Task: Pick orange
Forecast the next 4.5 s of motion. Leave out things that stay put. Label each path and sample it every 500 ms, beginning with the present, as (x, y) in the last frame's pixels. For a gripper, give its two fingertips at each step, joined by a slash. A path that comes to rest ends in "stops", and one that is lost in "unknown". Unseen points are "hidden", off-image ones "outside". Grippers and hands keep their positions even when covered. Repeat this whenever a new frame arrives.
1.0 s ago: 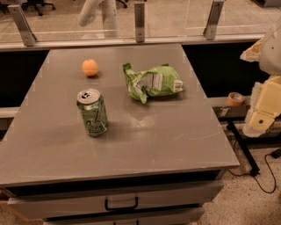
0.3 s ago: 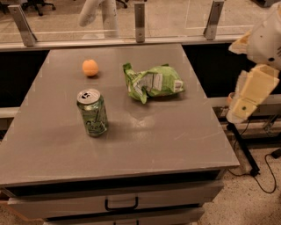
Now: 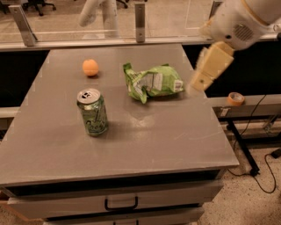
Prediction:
orange: (90, 68) (90, 68) (90, 68) (90, 68) (90, 68) (90, 68) (90, 68) (89, 67) (86, 65) (90, 57)
robot gripper: (191, 93)/(200, 31) (144, 82)/(162, 32) (119, 76)/(137, 34) (111, 78)/(128, 39) (102, 79)/(118, 44) (94, 80)/(109, 49) (86, 77)/(98, 56) (80, 72)/(88, 61) (77, 67)/(83, 59) (81, 58)/(87, 51)

